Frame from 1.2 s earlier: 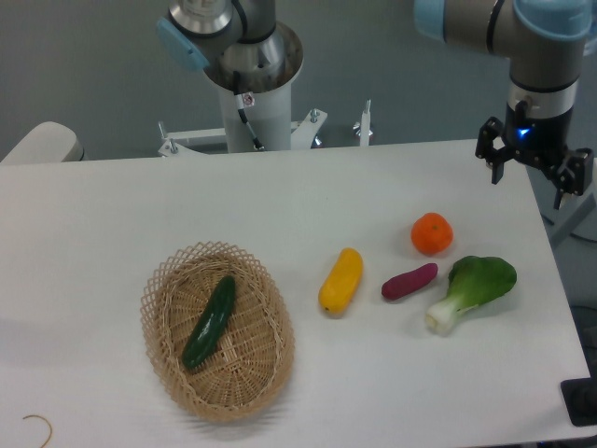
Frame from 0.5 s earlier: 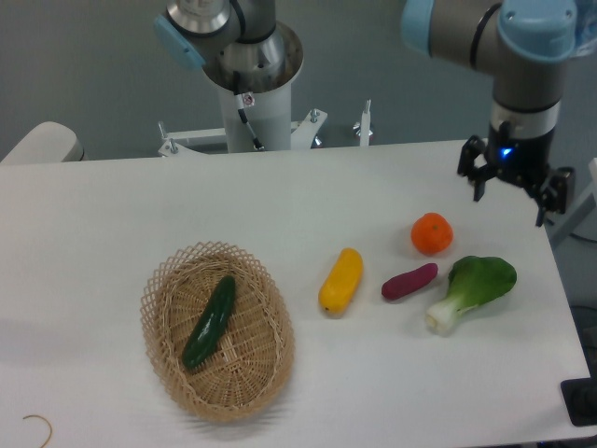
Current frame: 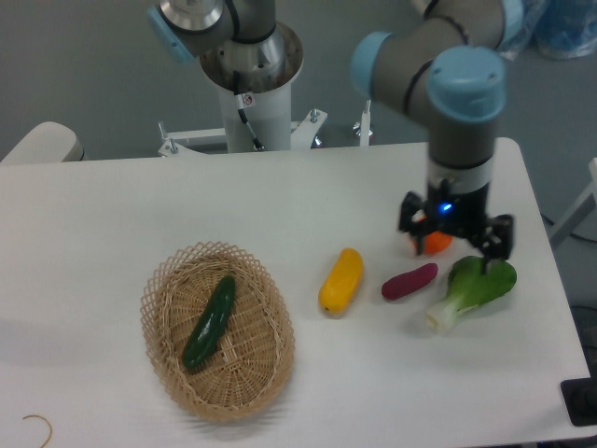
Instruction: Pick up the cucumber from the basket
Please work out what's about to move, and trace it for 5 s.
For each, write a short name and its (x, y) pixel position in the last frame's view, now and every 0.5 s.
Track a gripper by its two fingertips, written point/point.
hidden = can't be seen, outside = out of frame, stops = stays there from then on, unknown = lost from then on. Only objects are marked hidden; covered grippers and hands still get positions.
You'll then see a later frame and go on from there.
dark green cucumber: (210, 322) (210, 322) (210, 322) (210, 322) (210, 322) (210, 322) (210, 322) (209, 322) (209, 324) (261, 317) (353, 301)
gripper: (486, 271)/(426, 254) (367, 290)/(310, 279) (256, 276)/(208, 262) (241, 292)/(196, 276) (241, 316)/(197, 297) (241, 317)/(198, 299) (242, 318)/(199, 300) (233, 317)/(202, 303) (224, 315)/(214, 311) (224, 317)/(213, 312) (345, 296)/(332, 291)

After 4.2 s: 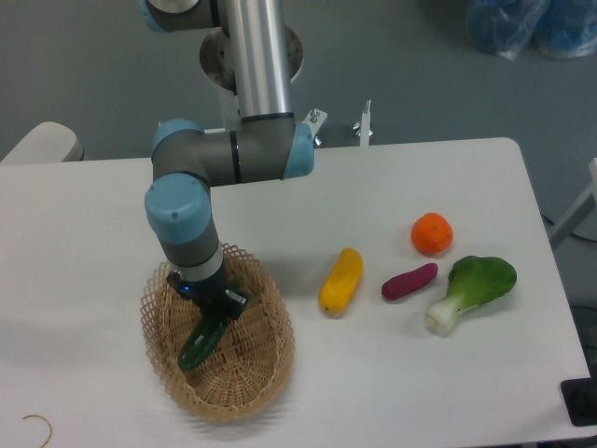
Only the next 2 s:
dark green cucumber: (210, 326) (302, 310) (394, 294) (447, 280) (462, 276)
gripper: (224, 317)/(214, 312) (255, 308)/(244, 303) (409, 288)/(396, 283) (477, 269)/(464, 264) (478, 275)/(465, 269)

